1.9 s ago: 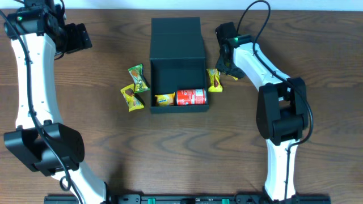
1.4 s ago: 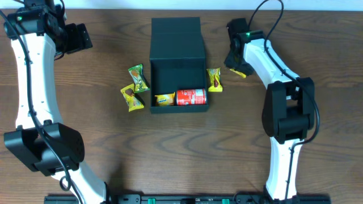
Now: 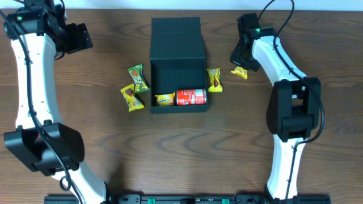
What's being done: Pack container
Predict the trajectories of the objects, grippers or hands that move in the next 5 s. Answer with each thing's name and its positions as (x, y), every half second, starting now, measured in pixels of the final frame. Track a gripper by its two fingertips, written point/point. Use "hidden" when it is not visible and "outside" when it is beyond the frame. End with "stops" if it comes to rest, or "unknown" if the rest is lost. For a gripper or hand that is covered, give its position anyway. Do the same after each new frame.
yellow-orange snack packet: (243, 66) (222, 52) (197, 54) (195, 72) (195, 76) stops
robot's right gripper: (244, 65)/(244, 65) (244, 52)/(244, 52) (194, 59)/(194, 59) (198, 76)/(198, 76) (195, 78)/(195, 78) (195, 80)/(200, 80) (196, 68)/(197, 69) (223, 64)/(233, 66) (210, 78)/(220, 79) (212, 79)/(219, 79) (217, 81)/(217, 81)

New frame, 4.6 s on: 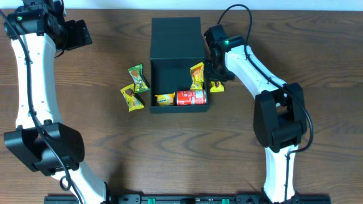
yellow and brown snack packet: (216, 80) (217, 82) (209, 73) (198, 76) (187, 78) (183, 79) stops
robot's left gripper: (57, 44)/(86, 36) (57, 44)/(86, 36) (57, 44)/(86, 36) (57, 45)/(86, 36) (57, 45)/(86, 36) (57, 45)/(86, 37) (65, 50)/(93, 41) (125, 61)/(149, 57) (129, 67)/(150, 61) (120, 70)/(142, 64) (125, 78)/(142, 73)
robot's right gripper: (214, 79)/(217, 79) (217, 81)/(217, 81) (205, 46)/(205, 46) (187, 74)/(187, 74) (187, 77)/(187, 77) (185, 78)/(185, 78) (181, 67)/(191, 67) (247, 25)/(262, 29) stops

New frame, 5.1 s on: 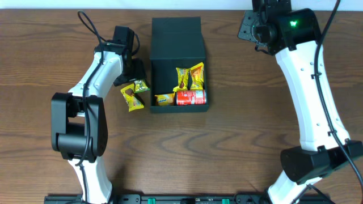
green snack packet: (138, 78) (137, 80) (134, 76) (136, 63) (146, 56) (156, 66) (166, 76) (168, 79) stops
robot's left gripper: (126, 78)/(142, 74) (131, 78)/(138, 76) (134, 77)/(135, 77) (125, 44)/(125, 44) (157, 55)/(157, 55) (175, 68)/(175, 68) (171, 74)/(171, 74) (172, 77)/(172, 77) (173, 75)/(173, 74) (158, 62)/(172, 61) (121, 69)/(143, 87)
robot's right gripper: (247, 28)/(263, 32) (248, 28)/(263, 32) (249, 28)/(264, 32) (251, 27)/(267, 31) (271, 28)/(287, 33) (276, 27)/(294, 34) stops

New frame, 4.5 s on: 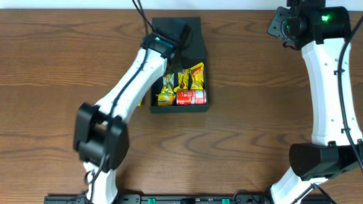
yellow and brown snack packet: (129, 100) (129, 100) (129, 100) (129, 100) (129, 100) (129, 100) (129, 100) (129, 100) (131, 100) (137, 102) (136, 102)
robot's left gripper: (158, 62)/(172, 61) (121, 69)/(143, 87) (119, 85)/(132, 97) (114, 76)/(131, 89) (113, 85)/(133, 92) (116, 94)/(138, 98) (127, 100)/(135, 100) (128, 103)/(129, 103) (134, 106)/(134, 106) (141, 94)/(142, 94) (134, 79)/(134, 79)
robot's right gripper: (277, 26)/(293, 32) (277, 27)/(293, 33) (276, 30)/(293, 36) (276, 30)/(293, 36) (276, 30)/(293, 36) (276, 30)/(293, 36) (276, 32)/(293, 38) (277, 34)/(293, 40) (277, 30)/(293, 36) stops

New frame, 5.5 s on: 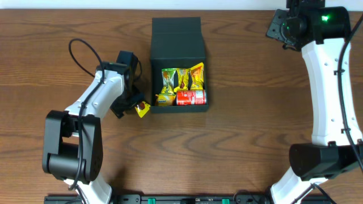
yellow and brown snack packet: (136, 102) (142, 93) (142, 93) (141, 94) (140, 94) (134, 66) (142, 67) (153, 81) (159, 89) (159, 89) hidden
robot's left gripper: (124, 112)/(137, 103) (138, 103)/(145, 97) (130, 87)/(145, 83) (138, 93)/(146, 92) (142, 94)/(142, 94) (132, 65)/(132, 65) (157, 64)/(157, 64) (162, 75)/(162, 75) (162, 75)/(163, 75) (167, 80)/(168, 80) (165, 99)/(165, 99)
robot's right gripper: (274, 29)/(291, 35) (274, 30)/(291, 35) (272, 30)/(289, 35) (271, 29)/(289, 35) (271, 29)/(289, 34) (271, 27)/(289, 33) (271, 27)/(288, 32) (272, 27)/(290, 32) (272, 27)/(290, 32) (272, 27)/(290, 32) (284, 28)/(302, 35)

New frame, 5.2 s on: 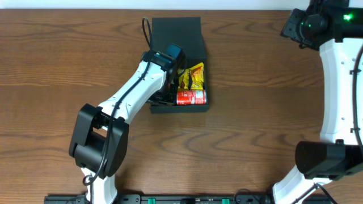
black box lid: (177, 38) (177, 38) (177, 38) (177, 38) (177, 38) (177, 38) (177, 38) (177, 38) (178, 37) (178, 34) (176, 31)
robot's left gripper: (162, 103)/(163, 103) (160, 96)/(161, 96) (161, 96)/(162, 96) (162, 93)/(162, 93) (168, 63)/(168, 63) (117, 28)/(118, 27) (138, 44)/(138, 44) (145, 45)/(145, 44) (154, 46)/(155, 46) (153, 44)/(153, 44) (151, 30)/(151, 30)
robot's right gripper: (286, 29)/(304, 35) (286, 29)/(303, 36) (286, 28)/(303, 35) (286, 26)/(304, 32) (287, 26)/(303, 31) (257, 26)/(257, 26) (222, 38)/(222, 38) (206, 41)/(206, 41) (202, 47)/(202, 47) (197, 44)/(197, 44) (197, 37)/(197, 37)

